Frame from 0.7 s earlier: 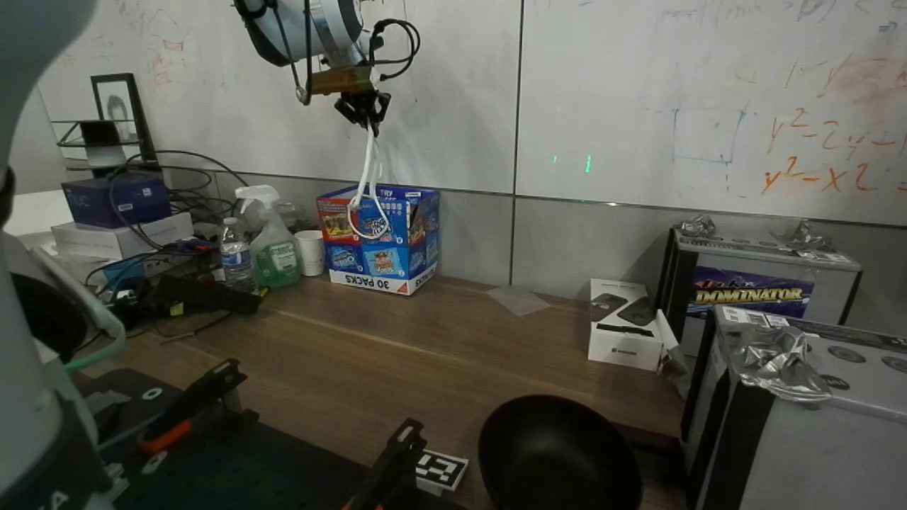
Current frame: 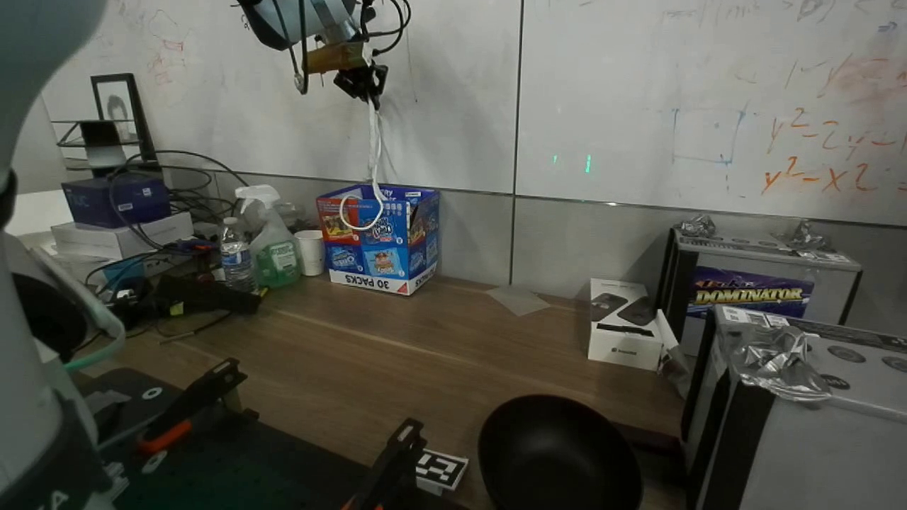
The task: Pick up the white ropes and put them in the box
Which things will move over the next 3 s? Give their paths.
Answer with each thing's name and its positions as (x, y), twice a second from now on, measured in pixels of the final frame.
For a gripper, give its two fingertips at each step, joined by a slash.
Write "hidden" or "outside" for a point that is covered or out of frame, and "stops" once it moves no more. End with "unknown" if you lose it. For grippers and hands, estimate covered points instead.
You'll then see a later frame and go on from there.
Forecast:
gripper: (378, 108)/(374, 108) (380, 123)/(377, 123) (386, 125)/(365, 129) (391, 123)/(360, 132) (375, 131)/(344, 142) (348, 133)/(321, 140) (334, 134)/(308, 137)

